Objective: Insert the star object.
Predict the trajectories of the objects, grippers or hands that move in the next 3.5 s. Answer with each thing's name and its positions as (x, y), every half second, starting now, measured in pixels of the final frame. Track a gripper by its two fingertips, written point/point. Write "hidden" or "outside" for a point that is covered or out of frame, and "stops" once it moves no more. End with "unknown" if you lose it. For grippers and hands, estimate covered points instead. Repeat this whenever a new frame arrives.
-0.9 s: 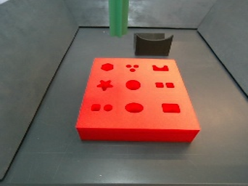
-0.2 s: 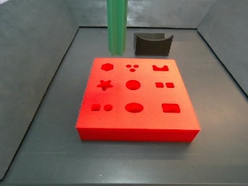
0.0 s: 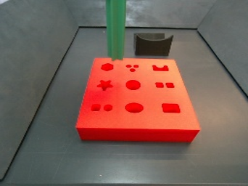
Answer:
green star-shaped peg: (116, 20) (113, 32) (111, 41) (107, 48) (106, 52) (106, 52) (106, 55) (106, 62)
gripper: outside (123, 11)/(104, 16) (120, 17)/(106, 23) (115, 28)/(102, 34) (112, 36)/(99, 43) (112, 34)/(99, 41) (111, 36)/(98, 43) (113, 45)/(100, 51)

